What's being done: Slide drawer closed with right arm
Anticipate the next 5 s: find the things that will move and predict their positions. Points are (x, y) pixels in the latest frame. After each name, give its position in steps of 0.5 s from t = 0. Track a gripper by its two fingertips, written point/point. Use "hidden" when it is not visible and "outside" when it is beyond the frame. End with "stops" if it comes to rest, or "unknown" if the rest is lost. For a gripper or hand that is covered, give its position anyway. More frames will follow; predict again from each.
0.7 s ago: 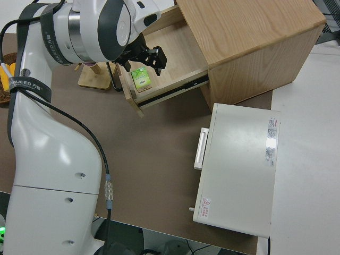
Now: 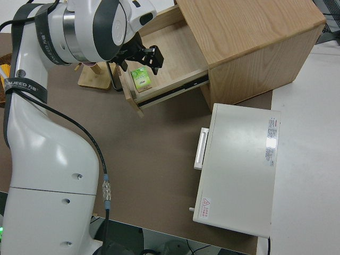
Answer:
wooden drawer with black handle: (160, 62) (160, 62) (160, 62) (160, 62) (160, 62) (160, 62) (160, 62) (160, 62) (161, 61) (166, 59) (173, 56)
small green box: (141, 79) (141, 79) (141, 79) (141, 79) (141, 79) (141, 79) (141, 79) (141, 79) (142, 79) (147, 77) (154, 74)
black robot gripper: (156, 74)/(125, 71) (150, 73)/(129, 71) (145, 73)/(133, 71) (137, 71)/(133, 70) (117, 65)/(114, 64) (78, 73)/(75, 72) (84, 83)/(81, 82) (94, 92)/(89, 92) (105, 100)/(99, 101) (118, 93)/(112, 94) (131, 86)/(125, 87)

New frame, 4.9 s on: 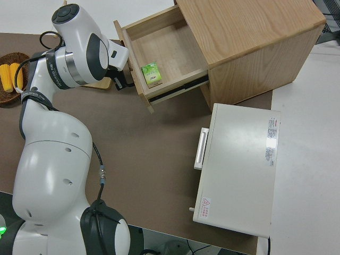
wooden drawer with black handle: (171, 57) (188, 51) (204, 44) (219, 38) (224, 36) (230, 34) stops
small green box: (152, 75) (168, 68) (185, 61) (198, 56) hidden hidden hidden hidden hidden hidden hidden
black robot gripper: (129, 87)/(123, 88) (147, 79)/(140, 80) (164, 71)/(158, 72) (179, 64)/(173, 65) (185, 62)/(179, 63) (191, 60)/(185, 60) (174, 62)/(169, 63) (149, 66)/(146, 67) (114, 75)/(111, 75) (125, 79)/(121, 78) (130, 80)/(117, 79)

